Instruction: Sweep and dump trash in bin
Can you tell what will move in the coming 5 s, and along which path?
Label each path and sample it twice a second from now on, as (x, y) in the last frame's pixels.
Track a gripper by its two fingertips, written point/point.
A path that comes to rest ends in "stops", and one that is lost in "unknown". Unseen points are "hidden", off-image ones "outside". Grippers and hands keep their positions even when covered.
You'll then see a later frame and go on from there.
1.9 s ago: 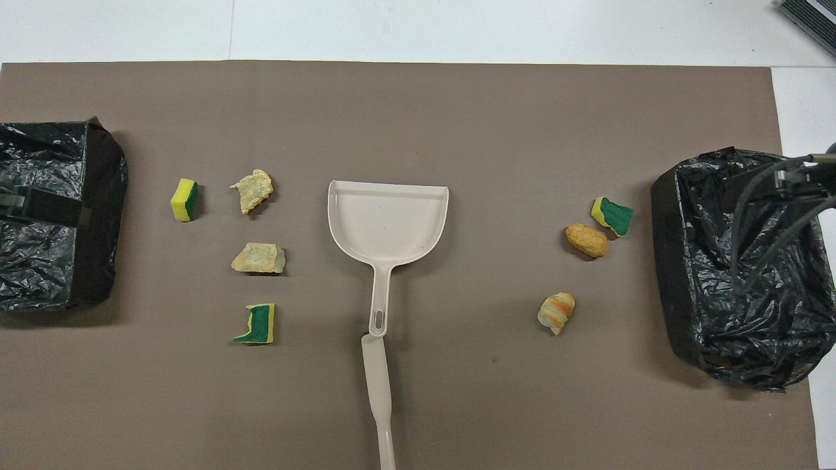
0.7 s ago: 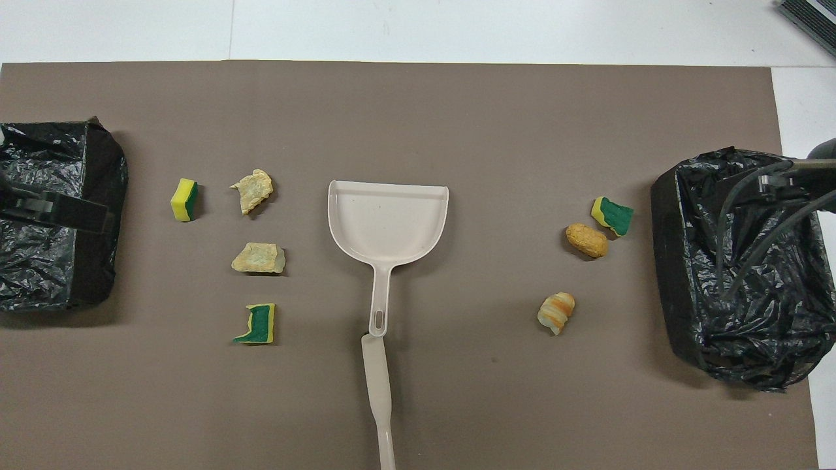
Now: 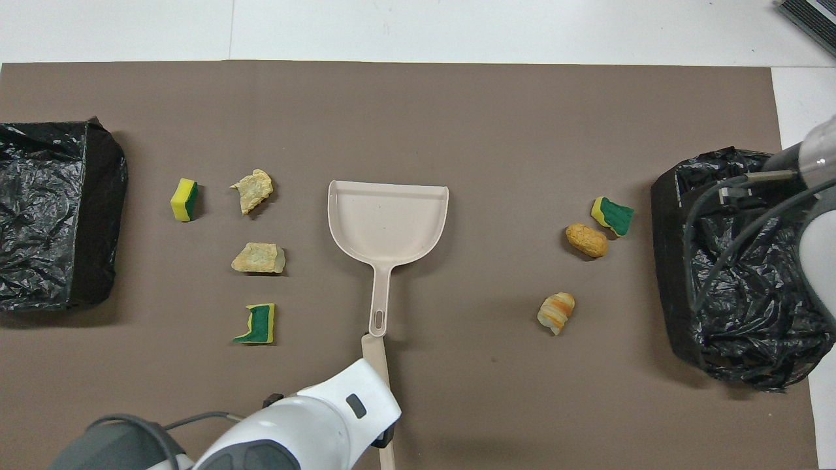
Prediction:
beige dustpan: (387, 232) (387, 232) (387, 232) (387, 232) (388, 233) (390, 234) (396, 231) (437, 203) (450, 205) (441, 228) (435, 246)
beige hand brush: (380, 405) (380, 405) (380, 405) (389, 411) (379, 407) (332, 381) (274, 340) (189, 289) (127, 241) (107, 212) (106, 205)
robot's left gripper: (373, 414)/(309, 402) (400, 428)/(345, 416) (409, 441)/(358, 433) (405, 453)/(373, 448) (397, 449)/(382, 447) (355, 436)/(339, 433) (266, 374)/(250, 371) (174, 319)/(158, 317) (112, 280)/(96, 278) (100, 242)/(85, 240) (102, 239)/(86, 238)
robot's right gripper: (746, 213)/(680, 215) (602, 206)/(544, 206) (489, 240)/(434, 233) (417, 275)/(370, 261) (391, 295)/(349, 284) (386, 295)/(367, 290) (387, 290)/(370, 286) (451, 252)/(432, 250) (498, 256)/(482, 264) (511, 261)/(503, 277) (508, 269)/(506, 286)

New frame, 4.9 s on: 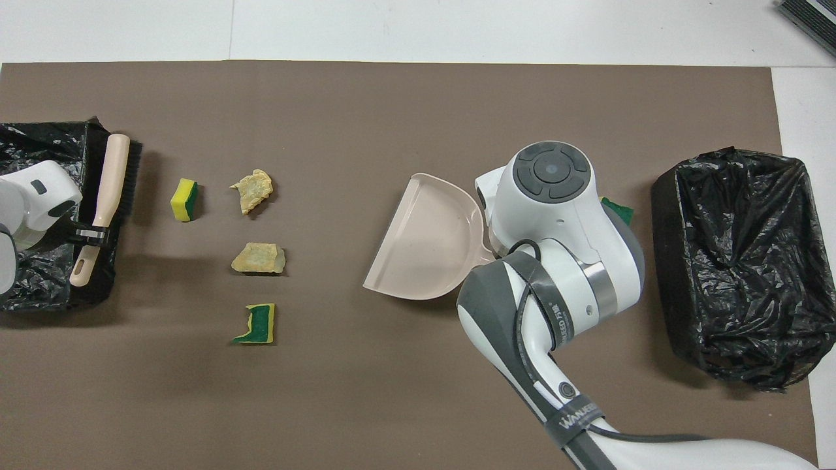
beige dustpan: (435, 242) (432, 267) (417, 281) (412, 288) stops
beige hand brush: (106, 205) (105, 205) (113, 209) (149, 215) (180, 220) (184, 221) (185, 221) (213, 228) (225, 231) (225, 231) (292, 264)
yellow-green sponge wedge: (186, 200) (186, 200) (186, 200) (197, 201) (208, 203) (212, 204) (212, 204) (239, 213) (252, 217) (252, 217) (317, 243)
jagged bread piece: (253, 191) (253, 191) (253, 191) (253, 191) (253, 191) (253, 191) (253, 191) (265, 191) (270, 191) (270, 191) (330, 205)
robot's left gripper: (103, 238)/(88, 237) (103, 241)/(88, 240) (136, 245)/(121, 245) (163, 251)/(149, 251) (185, 255)/(170, 254) (183, 255)/(169, 254) (193, 260)/(179, 259) (227, 267)/(213, 266) (224, 267)/(210, 265) (231, 269)/(217, 268) (305, 299)/(291, 298)
robot's right gripper: (508, 266)/(505, 284) (494, 267)/(493, 285) (488, 274)/(488, 292) (476, 279)/(476, 296) (477, 278)/(478, 295) stops

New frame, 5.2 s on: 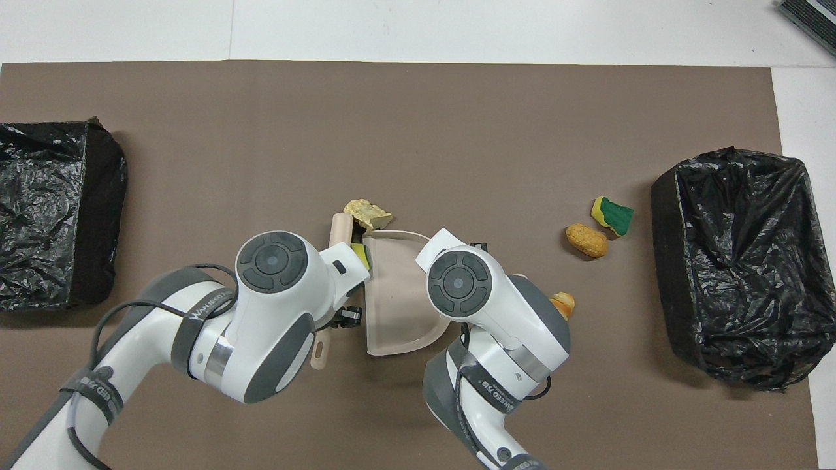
beige hand brush: (334, 285) (299, 310) (227, 335) (205, 345) (204, 344) (237, 336) (302, 319) (348, 312) (362, 292) (333, 226) (323, 203)
yellow-green sponge wedge: (358, 260) (369, 276) (358, 277) (358, 277) (358, 277) (358, 277) (368, 279) (405, 287) (436, 299) stops
torn green-yellow sponge piece: hidden hidden (257, 324) (257, 324) (258, 324) (270, 323) (321, 320) (376, 316) (405, 333) stops
pale bread chunk: hidden hidden (285, 278) (285, 278) (285, 278) (285, 278) (320, 268) (371, 261) (415, 269) stops
robot's left gripper: (337, 321)/(323, 320) (302, 341)/(286, 342) (226, 374)/(210, 379) (220, 375)/(204, 381) (218, 380)/(202, 386) (261, 367)/(247, 371) (337, 343)/(324, 346) (402, 363)/(387, 364) (348, 304)/(333, 305) (323, 246)/(309, 244) (321, 250)/(308, 246)

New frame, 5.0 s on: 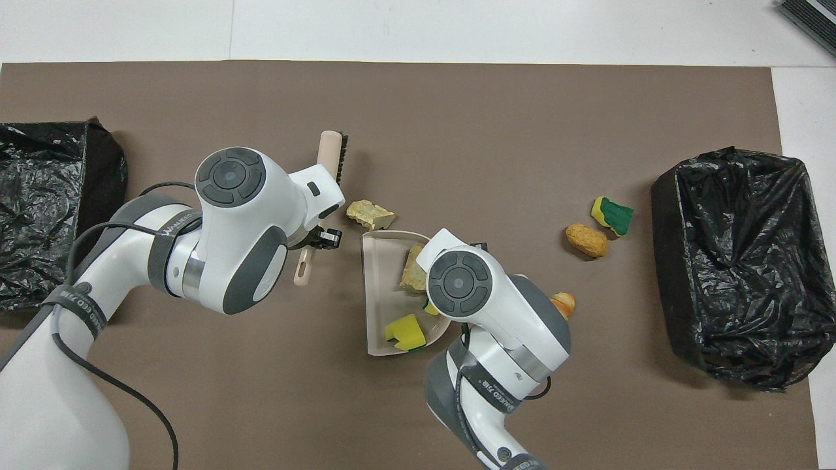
beige dustpan: (414, 292) (414, 292) (414, 292) (453, 269) (468, 247) (465, 239) (461, 243) (452, 243) (458, 233) (508, 226) (639, 220)
beige hand brush: (323, 201) (334, 246) (339, 303) (318, 263) (330, 242) (365, 255) (390, 274) (346, 282) (340, 332) (345, 367) (368, 391)
yellow-green sponge wedge: (436, 299) (436, 299) (436, 299) (474, 277) (489, 256) (483, 249) (479, 251) (473, 248) (482, 237) (534, 230) (665, 227)
torn green-yellow sponge piece: (405, 333) (405, 333) (405, 333) (437, 310) (450, 289) (445, 281) (443, 285) (437, 285) (447, 277) (497, 271) (624, 267)
jagged bread piece: (371, 214) (379, 215) (379, 215) (391, 204) (394, 201) (410, 220) (426, 245) (417, 245) (424, 238) (473, 231) (600, 224)
pale bread chunk: (415, 269) (415, 269) (415, 269) (457, 249) (473, 229) (466, 222) (462, 225) (454, 222) (460, 212) (510, 204) (641, 198)
robot's left gripper: (321, 248)/(308, 244) (325, 316)/(313, 310) (311, 355)/(297, 347) (297, 290)/(284, 285) (315, 266)/(303, 261) (359, 294)/(347, 288) (383, 320)/(369, 315) (339, 327)/(323, 324) (352, 402)/(336, 403) (393, 461)/(378, 462) (394, 462)/(379, 463)
robot's right gripper: (483, 275)/(484, 292) (483, 275)/(484, 292) (483, 275)/(484, 292) (535, 257)/(534, 275) (545, 239)/(543, 257) (534, 232)/(533, 250) (529, 234)/(528, 251) (520, 228)/(520, 245) (536, 207)/(537, 225) (623, 190)/(625, 209) (747, 193)/(747, 213)

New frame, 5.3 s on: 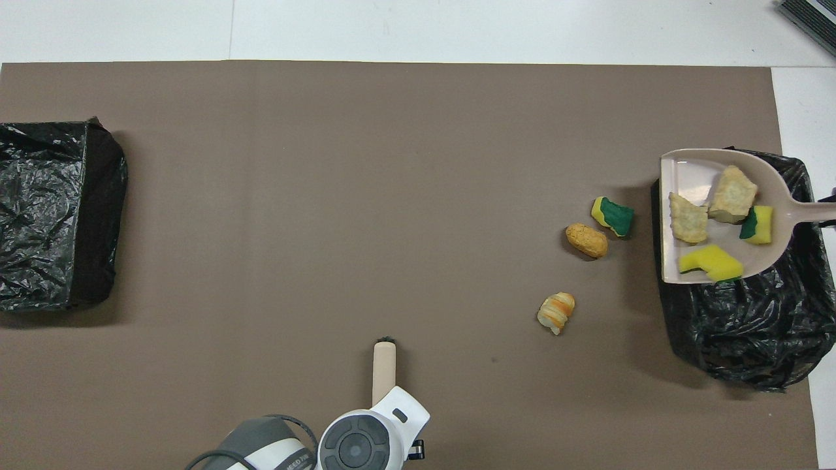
beige dustpan: (729, 215) (780, 240) (816, 260) (827, 262) (729, 204) (650, 183) (563, 174) (475, 189) (407, 208) (390, 210) (391, 210)
yellow-green sponge wedge: (756, 225) (807, 245) (760, 264) (740, 274) (738, 273) hidden hidden (735, 273) stops
torn green-yellow sponge piece: (712, 264) (766, 286) (747, 315) (725, 324) stops
jagged bread piece: (688, 219) (736, 244) (724, 276) (707, 286) (707, 286) hidden hidden (707, 286) stops
pale bread chunk: (731, 195) (779, 216) (733, 230) (699, 232) hidden hidden hidden hidden (699, 232) stops
robot's left gripper: (402, 450)/(365, 454) (372, 368)/(319, 372) (255, 297)/(194, 289) (122, 260)/(56, 240) (94, 217)/(25, 202) stops
robot's right gripper: (830, 203)/(831, 223) outside outside outside outside/(832, 231) (708, 207)/(693, 223) (566, 229)/(547, 237) (445, 259)/(427, 263) (397, 265)/(380, 266) (399, 262)/(376, 262) (407, 267)/(355, 266)

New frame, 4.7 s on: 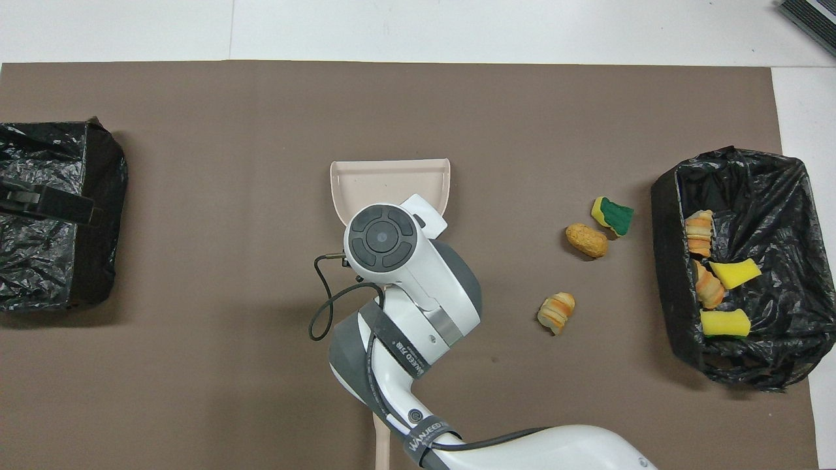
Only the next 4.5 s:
beige hand brush: (384, 409) (384, 409) hidden (384, 409) (384, 409) (384, 409) (385, 409) (451, 386) (523, 342) (600, 287)
robot's left gripper: (92, 217)/(21, 206) (98, 217)/(27, 206) (98, 217)/(27, 206) (98, 218)/(27, 206) (97, 218)/(26, 207) (97, 219)/(25, 207) (98, 219)/(27, 208) (116, 226)/(46, 212) (258, 271)/(192, 259) (412, 315)/(356, 311)
robot's right gripper: (405, 262)/(366, 261) (405, 284)/(353, 284) (414, 373)/(360, 372) (418, 449)/(364, 448) (409, 464)/(364, 464) (395, 465)/(374, 464) (381, 453)/(366, 452) (461, 439)/(445, 438) (567, 357)/(551, 356) (644, 285)/(629, 288)

